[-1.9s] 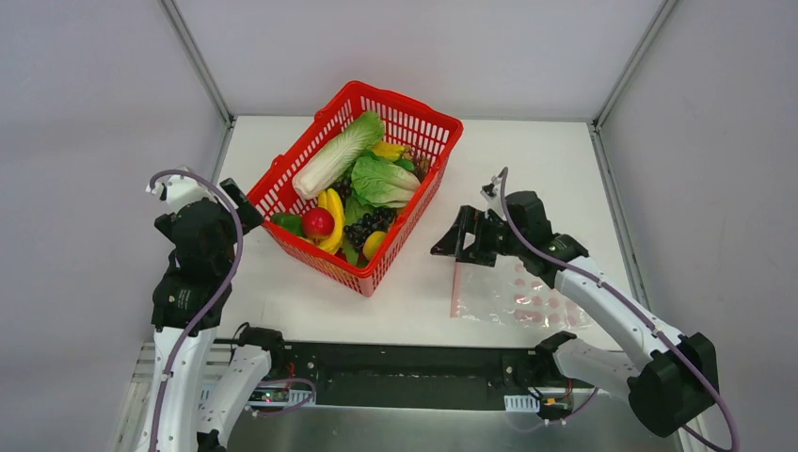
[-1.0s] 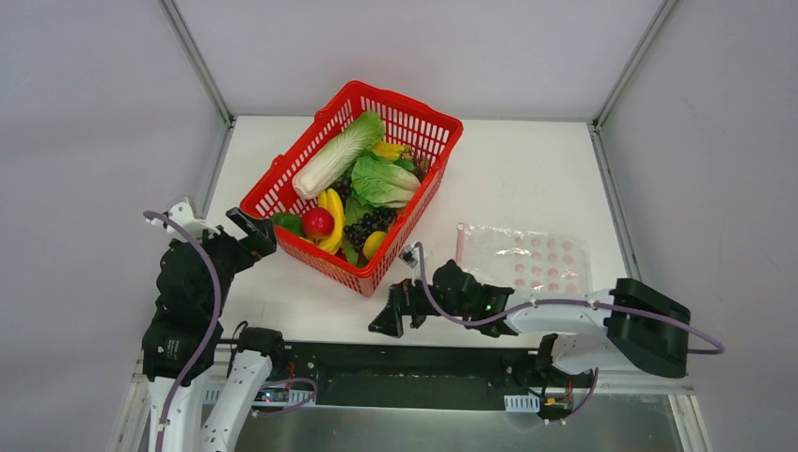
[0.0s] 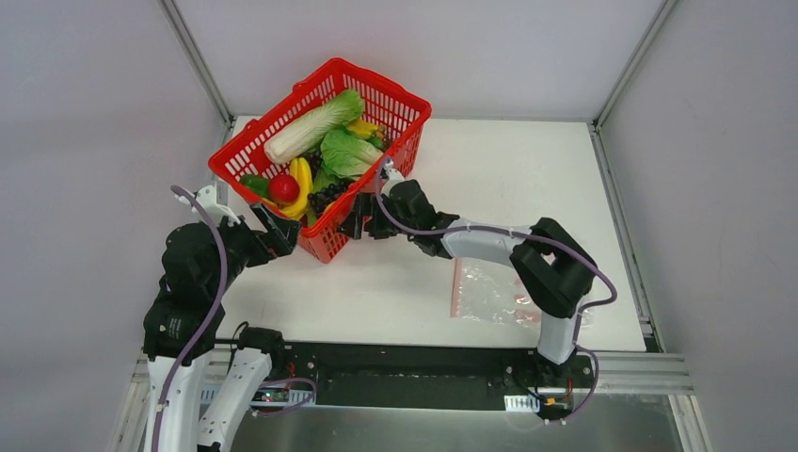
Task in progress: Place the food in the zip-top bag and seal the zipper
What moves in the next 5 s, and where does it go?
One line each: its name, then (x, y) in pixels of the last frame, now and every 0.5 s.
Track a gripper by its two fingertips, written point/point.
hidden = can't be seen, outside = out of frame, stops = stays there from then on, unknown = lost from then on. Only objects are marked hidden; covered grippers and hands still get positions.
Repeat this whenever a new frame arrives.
clear zip-top bag with pink dots: (521, 276) (521, 276) (521, 276) (522, 276) (521, 275) (499, 269) (492, 270) (488, 271) (486, 272) stops
robot's left gripper: (265, 230)/(299, 221) (290, 221)/(320, 218) (348, 226)/(380, 238) (366, 246)/(397, 259) (364, 251)/(395, 261) (383, 259)/(414, 268) (409, 273)/(433, 280) (425, 282)/(439, 286) (426, 280)/(430, 281) (427, 277)/(434, 279) (422, 271)/(422, 271)
robot's right gripper: (339, 227)/(363, 226) (401, 231)/(431, 234) (454, 256)/(477, 260) (458, 261)/(470, 262) (461, 261)/(461, 261) (447, 255)/(447, 255) (440, 254)/(440, 254) (439, 254)/(439, 254) (439, 257)/(439, 257) (443, 259)/(443, 259) (464, 255)/(464, 255)

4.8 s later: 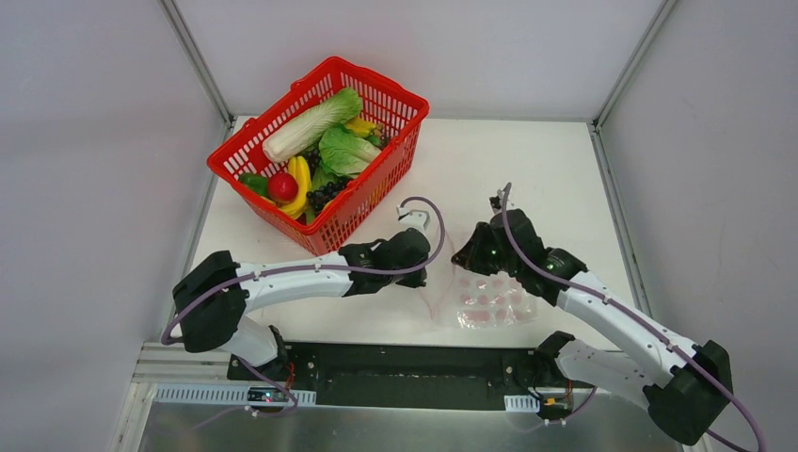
clear zip-top bag with pink dots: (480, 275) (481, 269) (481, 264) (478, 263) (473, 262) (475, 248) (470, 250) stops
robot's left gripper: (426, 274)/(426, 274) (429, 261)/(429, 261) (443, 264)/(443, 264) (444, 265)/(444, 265) (430, 260)/(430, 260) (425, 241)/(425, 241) (403, 232)/(432, 240) (323, 161)/(364, 168) (274, 150)/(309, 147) (265, 154)/(297, 141) (273, 150)/(295, 136)
robot's right gripper: (454, 258)/(454, 258) (472, 248)/(472, 248) (464, 253)/(468, 255) (454, 250)/(460, 251) (466, 251)/(466, 251) (482, 239)/(482, 239) (460, 233)/(460, 233) (449, 228)/(449, 228) (444, 231)/(444, 231) stops

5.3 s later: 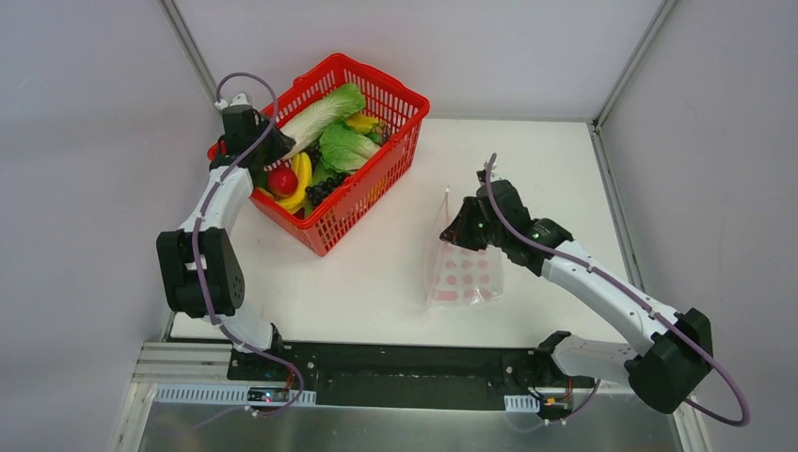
long napa cabbage: (317, 121) (332, 129) (357, 151) (385, 200) (385, 221) (381, 226) (364, 216) (362, 211) (383, 213) (390, 227) (389, 232)
clear zip-top bag with pink dots: (465, 251) (469, 248) (473, 242) (477, 237) (476, 237) stops
robot's left gripper: (285, 146)/(291, 142) (273, 145)/(284, 138) (304, 180)/(317, 177) (329, 226)/(341, 226) (324, 237)/(337, 237) (329, 231)/(345, 233) (329, 212)/(348, 219) (314, 209)/(334, 215) (305, 214)/(323, 220) (321, 240)/(338, 246) (330, 240)/(347, 245)
robot's right gripper: (443, 235)/(443, 235) (451, 230)/(451, 230) (467, 223)/(467, 223) (471, 210)/(471, 210) (466, 213)/(466, 213) (462, 221)/(462, 221) (455, 218)/(455, 218) stops

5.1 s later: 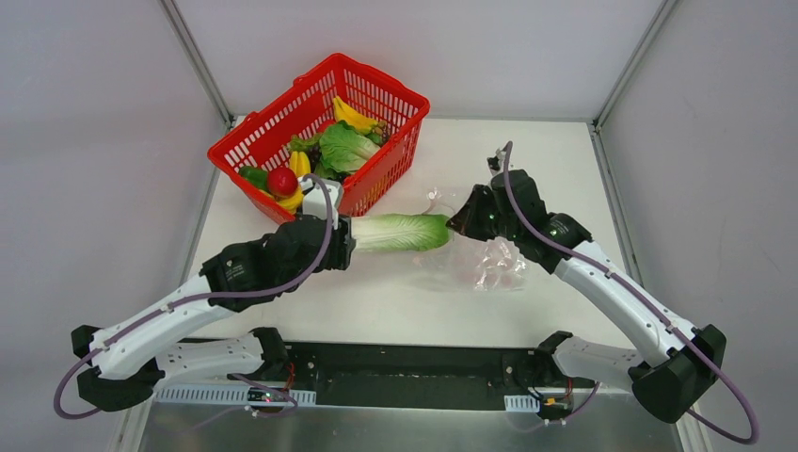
long napa cabbage: (389, 232) (416, 238) (415, 247) (438, 257) (461, 259) (477, 271) (478, 281) (466, 284) (466, 284) (470, 285) (476, 287)
clear zip-top bag with pink dots: (471, 242) (486, 242) (473, 246) (466, 245) (470, 242) (476, 246) (476, 254) (469, 260) (467, 262) (471, 261) (476, 262)
robot's left gripper: (334, 235)/(351, 240) (355, 235)/(371, 242) (350, 233)/(365, 239) (377, 235)/(392, 241) (403, 243)/(418, 247) (416, 252)/(430, 257) (415, 259)/(432, 267) (405, 254)/(427, 267) (389, 239)/(419, 252) (415, 227)/(415, 227) (420, 218)/(431, 223)
robot's right gripper: (449, 223)/(449, 223) (446, 224)/(446, 224) (433, 237)/(433, 237) (428, 231)/(428, 231) (430, 222)/(430, 222) (430, 219)/(430, 219) (432, 223)/(432, 223) (435, 231)/(435, 231) (438, 234)/(438, 234) (440, 239)/(440, 239) (445, 241)/(445, 241)

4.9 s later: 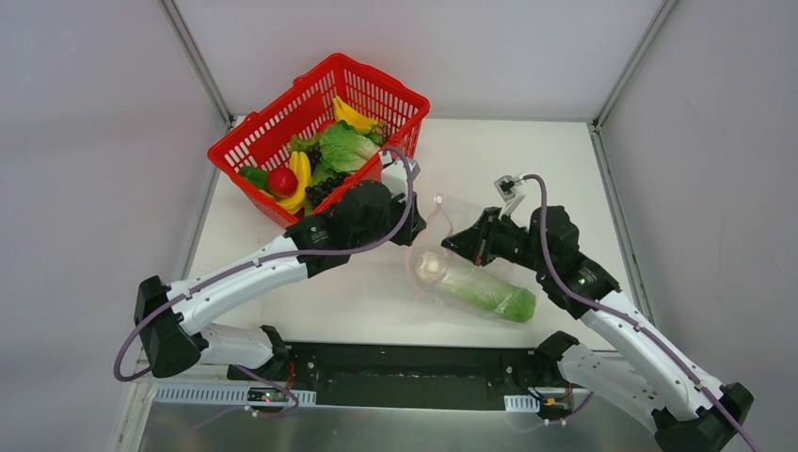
long napa cabbage: (475, 286) (478, 287) (478, 284) (478, 278) (477, 262) (468, 261) (467, 264) (455, 255) (447, 252) stops
clear zip-top bag with pink dots: (476, 260) (474, 265) (474, 261) (475, 254) (470, 240) (465, 240) (461, 245) (453, 238) (448, 233) stops
robot's left gripper: (423, 221)/(425, 222) (418, 222)/(438, 231) (427, 233)/(431, 235) (432, 223)/(432, 223) (434, 216)/(434, 216) (434, 213)/(434, 213) (424, 224)/(424, 224) (407, 216)/(407, 216) stops
robot's right gripper: (443, 241)/(443, 241) (446, 239)/(446, 239) (446, 239)/(446, 239) (451, 237)/(453, 237) (449, 221)/(460, 220) (443, 220)/(458, 220) (432, 202)/(454, 201) (418, 237)/(439, 233) (389, 265)/(417, 260) (403, 236)/(419, 237) (415, 224)/(418, 224)

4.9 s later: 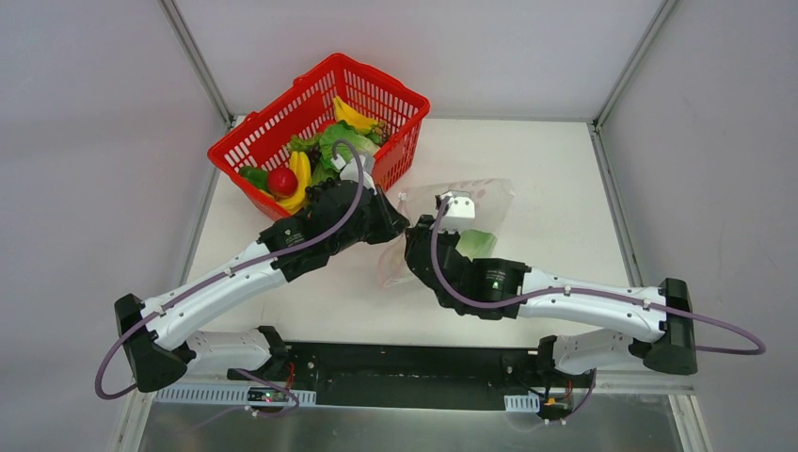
red plastic basket of produce: (320, 152) (320, 152) (320, 152) (320, 152) (320, 152) (320, 152) (320, 152) (320, 152) (327, 161) (344, 185) (347, 187)
long napa cabbage: (443, 253) (454, 246) (466, 242) (473, 247) (471, 255) (472, 254) (473, 251) (475, 253) (481, 256) stops
clear zip-top bag with pink dots: (446, 231) (453, 225) (467, 221) (476, 222) (472, 229) (468, 226) (470, 224) (474, 229) (479, 230) (482, 229) (486, 228)
robot's left gripper: (408, 221)/(408, 221) (424, 213)/(424, 213) (448, 200)/(448, 200) (478, 200)/(478, 200) (453, 206)/(453, 206) (409, 208)/(426, 209) (361, 182)/(398, 188) (317, 180)/(353, 181) (339, 216)/(369, 222) (342, 253)/(371, 265) (288, 189)/(328, 187)
robot's right gripper: (409, 229)/(416, 229) (432, 215)/(432, 215) (462, 204)/(462, 204) (484, 202)/(484, 202) (467, 205)/(467, 205) (449, 200)/(449, 200) (456, 196)/(456, 196) (453, 207)/(453, 207) (457, 211)/(457, 211) (462, 208)/(462, 208) (471, 209)/(471, 209)

